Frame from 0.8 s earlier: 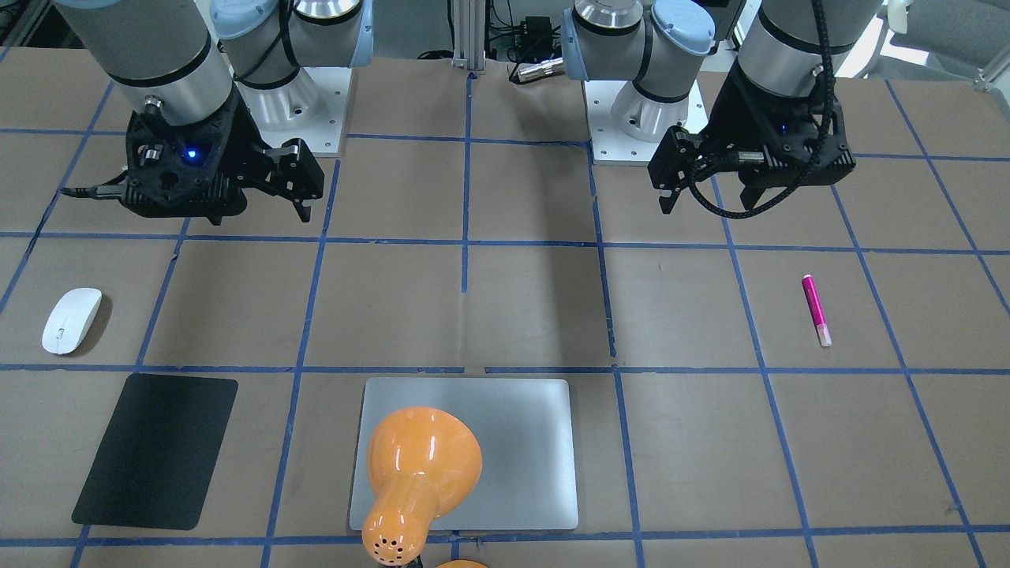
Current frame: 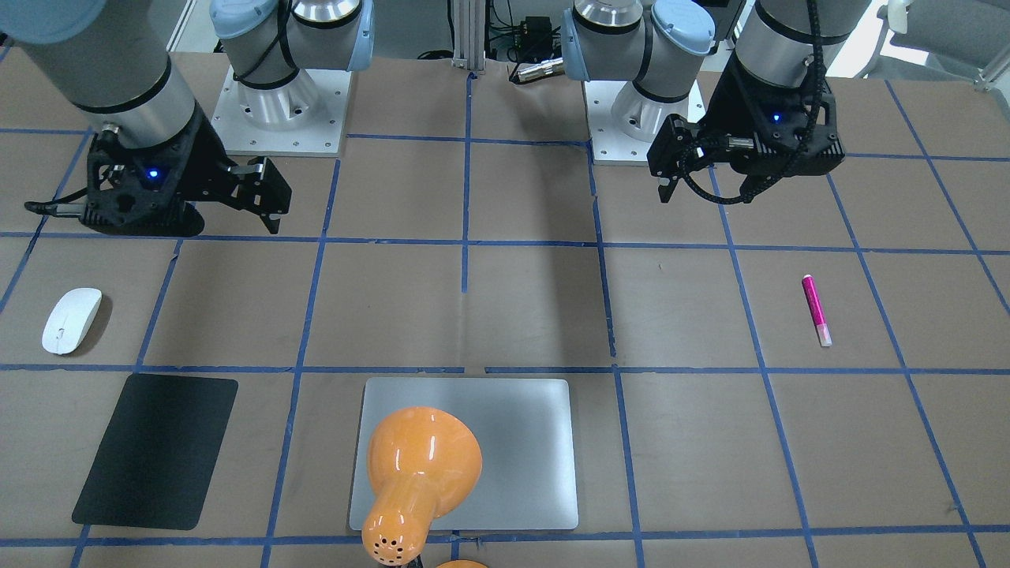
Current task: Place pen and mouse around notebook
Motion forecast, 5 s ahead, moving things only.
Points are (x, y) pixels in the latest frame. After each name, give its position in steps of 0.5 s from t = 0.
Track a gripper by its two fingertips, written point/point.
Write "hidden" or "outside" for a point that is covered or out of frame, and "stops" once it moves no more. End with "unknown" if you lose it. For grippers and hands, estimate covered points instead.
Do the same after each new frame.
white computer mouse: (71, 320) (71, 320) (71, 320) (71, 320) (71, 320) (71, 320) (87, 351) (104, 383) (126, 416) (152, 444) (154, 444)
pink pen: (816, 311) (816, 311) (816, 311) (816, 311) (816, 311) (816, 311) (814, 310) (811, 308) (788, 309) (714, 311) (623, 307)
robot's left gripper: (741, 199)/(667, 199) (815, 216)/(749, 218) (859, 258)/(805, 259) (843, 295)/(792, 289) (839, 306)/(792, 302) (830, 307)/(789, 305) (812, 309)/(803, 309) (819, 306)/(811, 307) (784, 308)/(778, 313) (680, 311)/(675, 319) (562, 313)/(560, 322)
robot's right gripper: (271, 227)/(193, 225) (154, 263)/(84, 262) (106, 282)/(42, 280) (95, 318)/(36, 320) (100, 321)/(43, 323) (105, 310)/(49, 312) (96, 313)/(59, 314) (88, 334)/(45, 335) (168, 413)/(125, 415) (184, 432)/(141, 434) (186, 422)/(121, 424)

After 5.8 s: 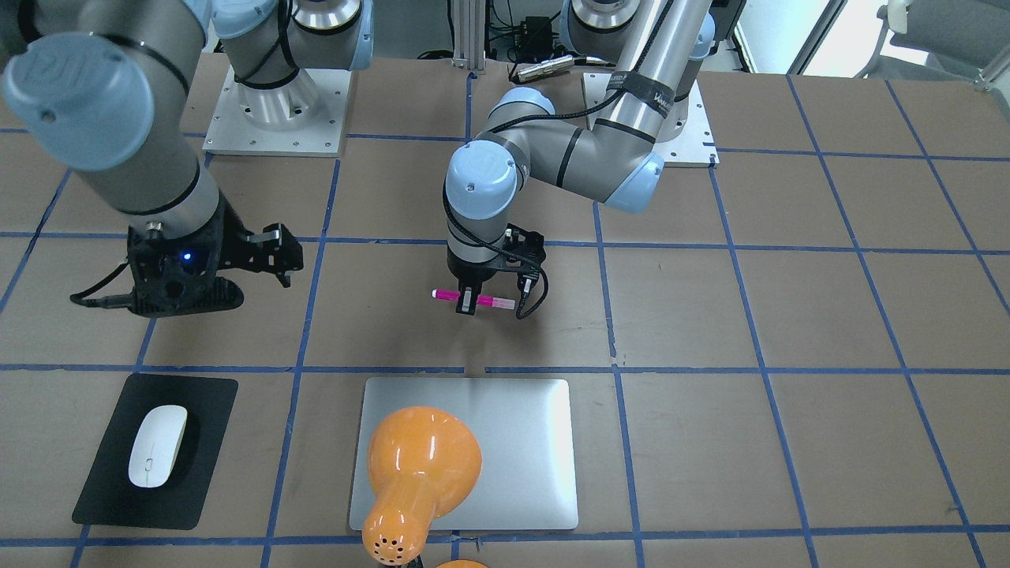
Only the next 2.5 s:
robot's left gripper: (471, 298)/(469, 306) (469, 293)/(465, 311) (485, 274)/(469, 318) (566, 241)/(517, 273) (705, 210)/(634, 223) (726, 228)/(653, 237)
robot's right gripper: (286, 277)/(209, 286) (299, 203)/(216, 210) stops

